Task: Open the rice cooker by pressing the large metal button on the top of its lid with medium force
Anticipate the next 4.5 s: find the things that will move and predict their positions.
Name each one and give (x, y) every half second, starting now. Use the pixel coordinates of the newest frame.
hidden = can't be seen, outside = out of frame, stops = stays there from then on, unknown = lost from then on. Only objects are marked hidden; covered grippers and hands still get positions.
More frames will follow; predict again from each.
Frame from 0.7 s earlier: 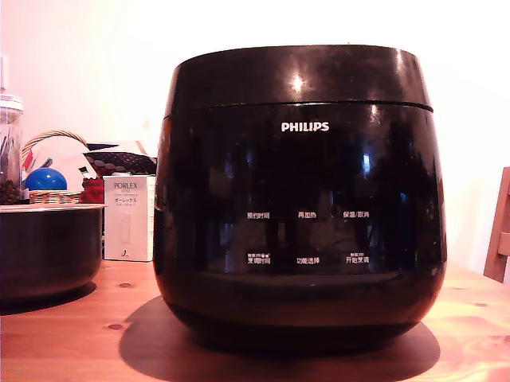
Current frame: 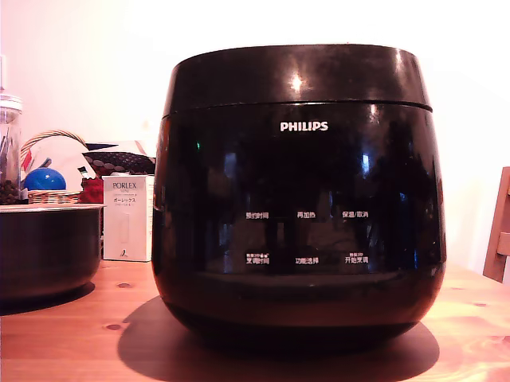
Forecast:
black rice cooker lid: (298, 77) (298, 77) (298, 77) (298, 77) (298, 77) (298, 77) (298, 77) (293, 66) (288, 55) (284, 46)

